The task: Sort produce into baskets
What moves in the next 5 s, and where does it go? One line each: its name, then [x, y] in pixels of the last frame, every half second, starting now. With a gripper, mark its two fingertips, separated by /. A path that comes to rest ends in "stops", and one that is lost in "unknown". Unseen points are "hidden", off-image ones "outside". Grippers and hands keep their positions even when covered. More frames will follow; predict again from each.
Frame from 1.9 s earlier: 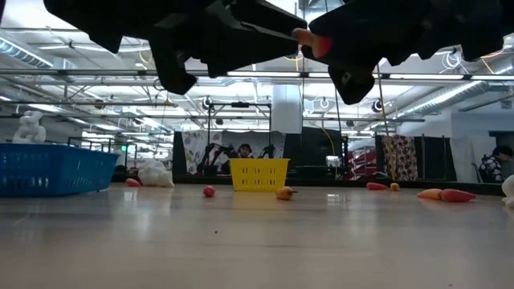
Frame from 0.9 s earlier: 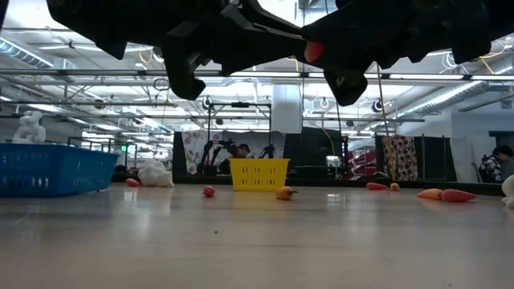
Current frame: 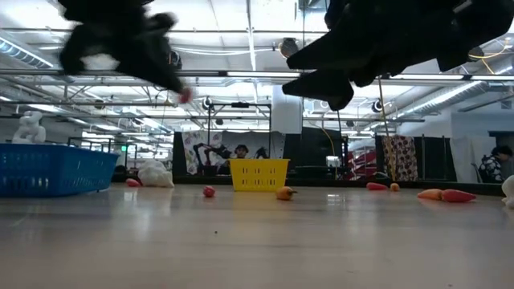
brown-capped toy mushroom: hidden hidden hidden hidden hidden hidden hidden hidden hidden [155, 179] [159, 160]
large white garlic bulb: [152, 173] [152, 173] [152, 173] [152, 173] [152, 173] [152, 173] [152, 173] [148, 173] stops
robot's left gripper: [181, 90]/[180, 91] [62, 112]/[60, 112] [68, 117]/[61, 115] [149, 79]/[148, 77] [155, 129]/[160, 128] [149, 150]/[155, 150] [144, 164]/[154, 165] [138, 178]/[147, 180] [139, 180]/[146, 181] [141, 180]/[144, 181] [144, 174]/[147, 174]
robot's right gripper: [290, 65]/[284, 89] [285, 76]/[282, 96] [287, 73]/[283, 95] [281, 91]/[285, 105] [294, 125]/[297, 132] [296, 133]/[298, 137] stops

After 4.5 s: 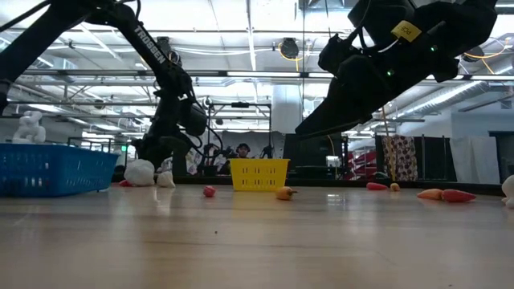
brown-capped toy mushroom: [155, 179] [159, 160] [163, 141] [149, 100] [83, 122] [55, 128] hidden hidden hidden hidden hidden
robot's left gripper: [141, 180]/[144, 181] [144, 174]/[147, 174] [161, 152]/[163, 152] [147, 99]/[148, 96] [87, 121]/[87, 118] [63, 127]/[61, 123] [84, 129]/[82, 119] [199, 90]/[204, 83] [199, 83]/[201, 80] [182, 33]/[188, 27] [183, 48]/[190, 46]
robot's right gripper: [297, 133]/[298, 138] [297, 133]/[298, 138] [298, 135]/[299, 139] [299, 136]/[300, 140] [291, 120]/[293, 130] [291, 119]/[292, 129] [299, 130]/[299, 138] [312, 151]/[311, 150] [307, 122]/[312, 138] [287, 107]/[304, 123] [268, 162]/[289, 166]

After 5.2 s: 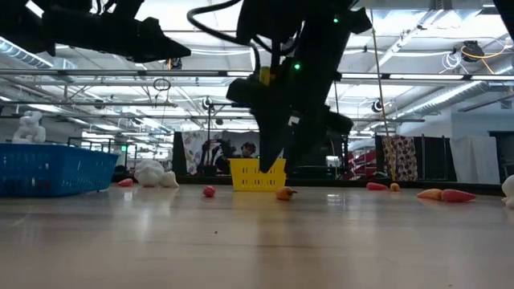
orange toy pepper: [284, 193] [274, 194] [274, 157] hidden hidden hidden hidden hidden hidden hidden hidden
robot's left gripper: [184, 53]/[191, 52] [184, 54]/[191, 53] [186, 52]/[192, 51] [186, 54]/[192, 52] [186, 64]/[193, 66] stops
robot's right gripper: [266, 171]/[287, 173] [271, 200]/[290, 199] [278, 160]/[280, 160] [258, 131]/[261, 131] [259, 139]/[265, 141] [270, 138]/[280, 141] [350, 133]/[359, 132] [386, 167]/[398, 166] [391, 181]/[404, 180] [379, 181]/[391, 181] [389, 192]/[401, 191]

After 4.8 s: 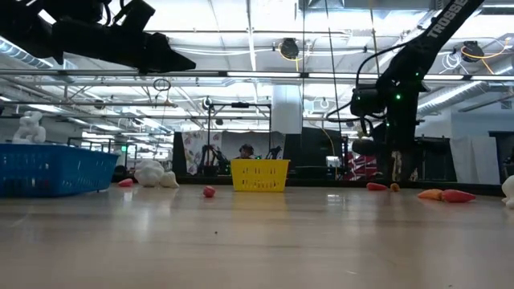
orange toy pepper: [394, 187] [394, 187] [341, 152] [280, 112] [256, 128] hidden hidden hidden hidden hidden hidden
robot's right gripper: [388, 186]/[401, 185] [389, 191]/[396, 190] [358, 172]/[360, 172] [277, 114]/[279, 115] [254, 129]/[257, 131] [256, 125]/[265, 129] [331, 126]/[339, 132] [428, 133]/[423, 137] [466, 163]/[457, 165] [461, 180]/[452, 180] [465, 193]/[455, 192]

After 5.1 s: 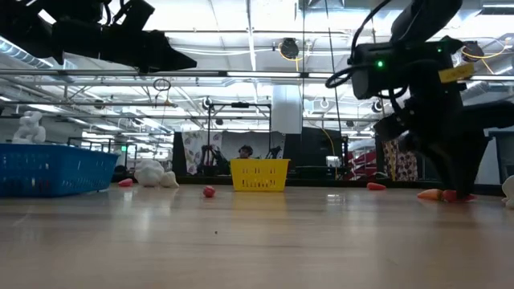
red toy pepper: [458, 196] [448, 186] [387, 148] [252, 87] [253, 128] hidden hidden hidden hidden hidden hidden
robot's right gripper: [465, 197]/[455, 196] [465, 204]/[461, 203] [381, 154]/[379, 155] [242, 84]/[242, 84] [250, 128]/[251, 128] [250, 129]/[251, 129] [251, 131]/[258, 134] [233, 87]/[238, 96] [326, 52]/[329, 72] outside outside

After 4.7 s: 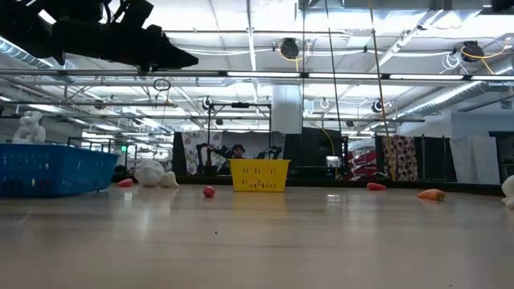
orange toy pepper: hidden hidden hidden hidden hidden hidden [323, 87] [268, 111] [267, 123] hidden hidden
robot's right gripper: outside outside outside outside outside outside [286, 67]/[287, 71] [262, 114]/[264, 116] [260, 119]/[263, 121] [257, 117]/[263, 122] [306, 125]/[313, 127]

